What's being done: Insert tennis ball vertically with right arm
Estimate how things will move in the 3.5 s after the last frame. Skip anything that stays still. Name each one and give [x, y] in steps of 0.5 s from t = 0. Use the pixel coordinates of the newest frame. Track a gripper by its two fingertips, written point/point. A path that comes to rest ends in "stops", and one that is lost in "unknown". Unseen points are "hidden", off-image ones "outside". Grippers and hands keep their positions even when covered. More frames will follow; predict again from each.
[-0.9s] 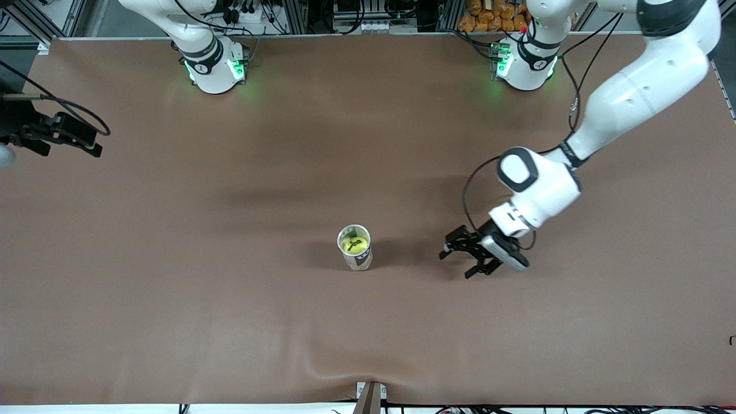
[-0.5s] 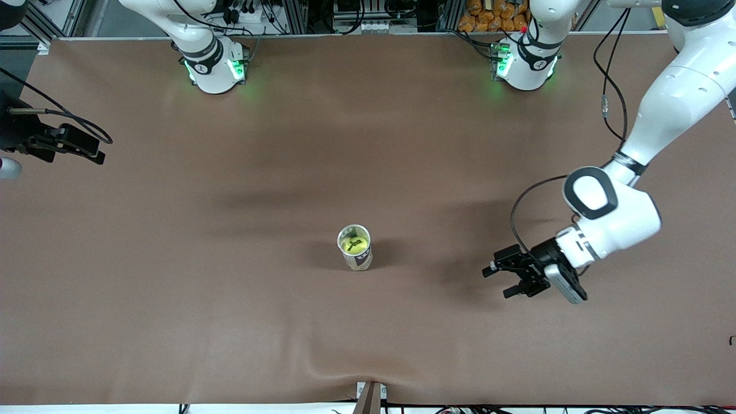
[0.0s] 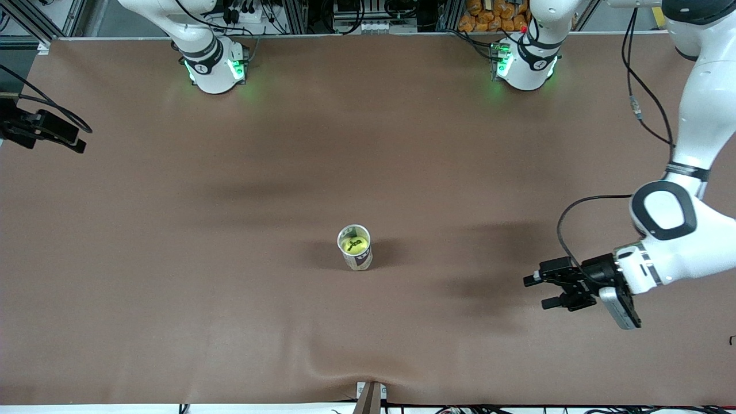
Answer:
robot's left gripper: [525, 285]/[542, 306] [552, 269]/[573, 288] [572, 229]/[608, 242] [607, 191]/[654, 200] [641, 179]/[692, 184] [633, 153]/[688, 153] [635, 121]/[687, 118] [641, 102]/[693, 98]
robot's right gripper: [37, 145]/[83, 149] [42, 131]/[89, 134] [48, 141]/[93, 143] [46, 149]/[92, 151] stops

